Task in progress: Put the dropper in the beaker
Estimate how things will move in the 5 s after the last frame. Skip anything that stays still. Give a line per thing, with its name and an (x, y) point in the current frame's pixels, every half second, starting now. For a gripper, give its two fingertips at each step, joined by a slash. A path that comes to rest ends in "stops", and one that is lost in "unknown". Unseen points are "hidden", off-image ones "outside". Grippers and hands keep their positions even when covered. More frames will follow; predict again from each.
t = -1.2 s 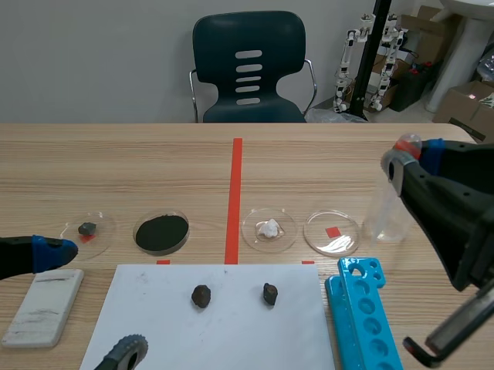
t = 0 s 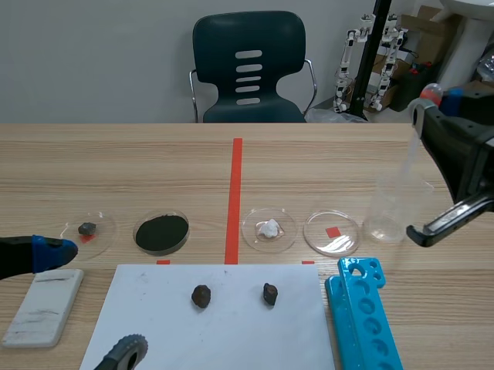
clear plastic dropper with red band: (418, 129) (435, 102) (436, 120) (421, 161) (410, 180) (404, 182) (400, 180) stops
robot's right gripper: (421, 103)/(424, 102) (451, 63)/(453, 62) (446, 96)/(448, 95) (435, 145)/(437, 145) (413, 157)/(414, 157) (407, 165)/(425, 163) (389, 165)/(447, 152) (398, 215)/(459, 194) (422, 251)/(482, 222) stops

